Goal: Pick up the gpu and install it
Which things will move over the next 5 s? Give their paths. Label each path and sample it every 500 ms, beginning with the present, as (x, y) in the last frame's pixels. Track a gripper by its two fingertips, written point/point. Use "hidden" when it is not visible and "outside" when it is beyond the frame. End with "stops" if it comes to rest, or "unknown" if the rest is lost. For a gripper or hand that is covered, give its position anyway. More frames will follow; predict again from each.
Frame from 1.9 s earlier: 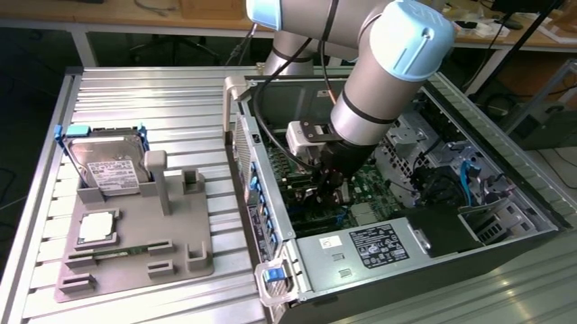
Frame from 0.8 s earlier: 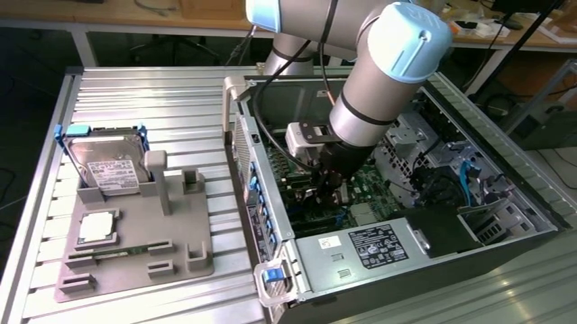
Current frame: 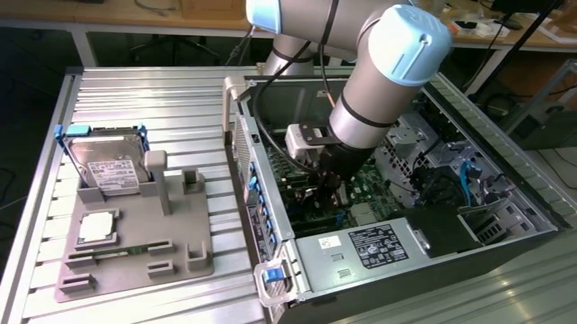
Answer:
gripper: (309, 191)/(314, 206) (312, 183)/(317, 199) (314, 178)/(320, 193) (315, 179)/(319, 191) (316, 184)/(317, 186) stops

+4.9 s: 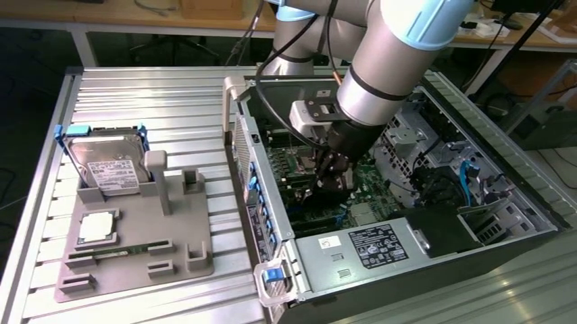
gripper: (315, 187)/(315, 187) (315, 187)/(315, 187) (309, 180)/(310, 180) (278, 180)/(278, 180) (277, 180)/(277, 180) (277, 178)/(277, 178) (276, 178)/(276, 178) (275, 177)/(275, 178) stops

